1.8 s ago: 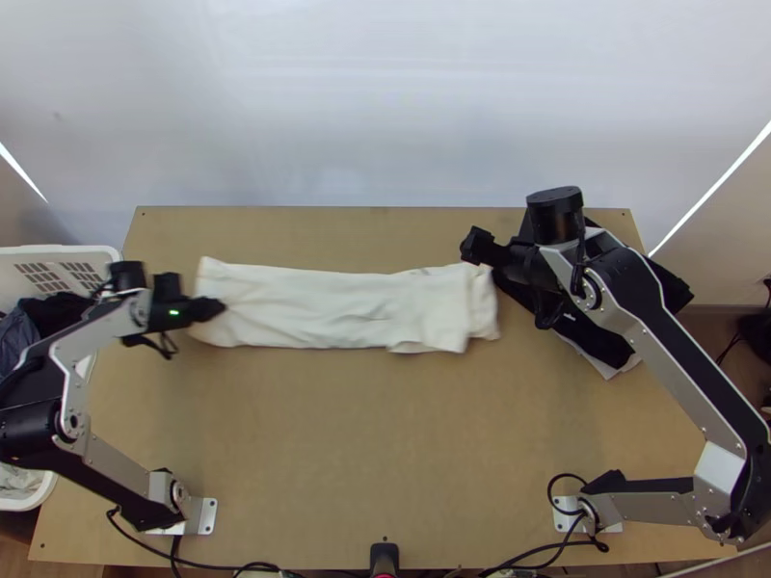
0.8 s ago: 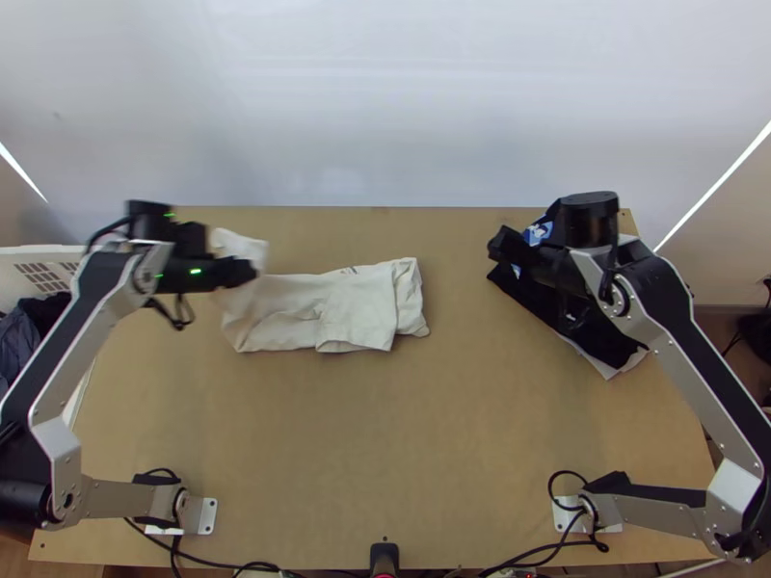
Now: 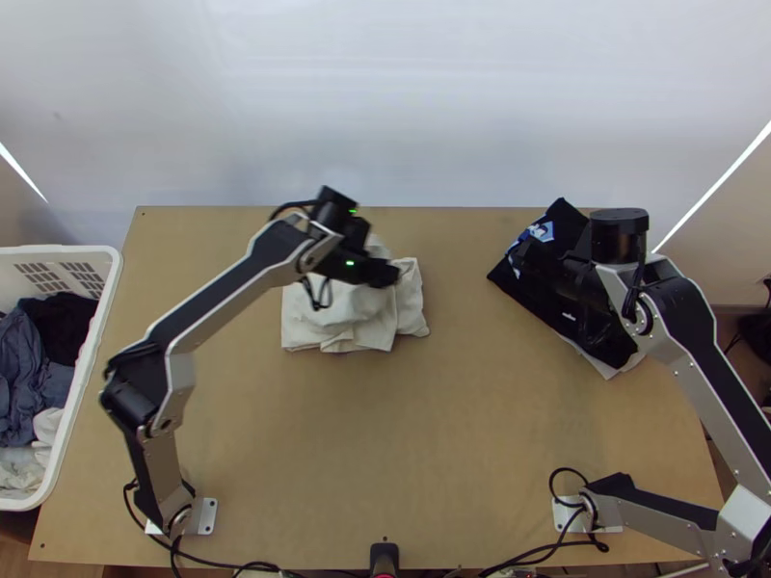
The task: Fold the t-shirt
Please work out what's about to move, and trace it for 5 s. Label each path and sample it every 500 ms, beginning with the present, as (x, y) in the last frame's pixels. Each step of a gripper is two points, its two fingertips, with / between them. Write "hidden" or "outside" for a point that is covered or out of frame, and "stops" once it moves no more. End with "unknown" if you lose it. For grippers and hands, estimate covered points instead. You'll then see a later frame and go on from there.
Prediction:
white t-shirt: (353, 302) (358, 306) (358, 306) (358, 306) (357, 306) (349, 306) (389, 268) (466, 199) (539, 174) (577, 200) (594, 237)
robot's left gripper: (391, 286)/(400, 288) (404, 249)/(438, 254) (307, 211)/(340, 207) (254, 196)/(287, 188) (225, 190)/(258, 179) (210, 191)/(243, 178) (202, 192)/(235, 179) (212, 193)/(244, 181) (216, 189)/(248, 177) (219, 184)/(251, 172) (213, 176)/(245, 164)
robot's right gripper: (509, 250)/(548, 273) (486, 274)/(524, 293) (410, 288)/(443, 307) (416, 290)/(446, 304) (407, 292)/(436, 304) (371, 293)/(394, 301) (398, 246)/(402, 249) (475, 160)/(478, 164) (567, 123)/(570, 129) (610, 164)/(612, 169) (629, 223)/(631, 227)

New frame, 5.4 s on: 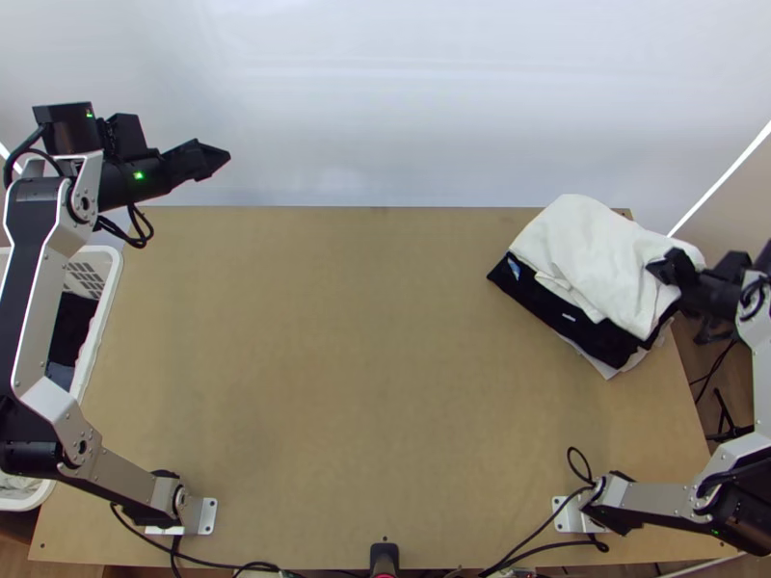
robot's left gripper: (207, 170)/(239, 158) (210, 166)/(242, 154) (208, 163)/(240, 150) (204, 159)/(235, 145) (195, 154)/(226, 139) (193, 159)/(224, 143) (161, 152)/(193, 133) (123, 177)/(153, 153) (61, 189)/(98, 168) outside/(28, 265) (35, 334)/(92, 321)
robot's right gripper: (644, 263)/(656, 282) (692, 279)/(718, 313) (732, 234)/outside (619, 234)/(671, 241) (613, 264)/(658, 276) (652, 234)/(702, 250) (605, 193)/(655, 203) (577, 216)/(620, 224) (663, 147)/(723, 167) outside (649, 322)/(724, 321)

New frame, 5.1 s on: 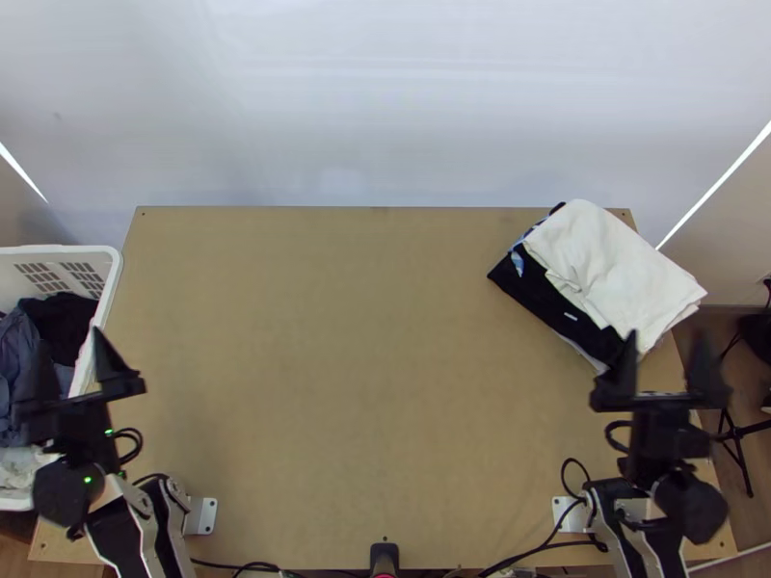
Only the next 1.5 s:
robot's left gripper: (53, 335)/(109, 324) (109, 350)/(156, 339) (124, 358)/(169, 348) (125, 359)/(170, 349)
robot's right gripper: (626, 326)/(696, 323) (584, 319)/(638, 318) (565, 345)/(615, 343) (564, 348)/(614, 345)

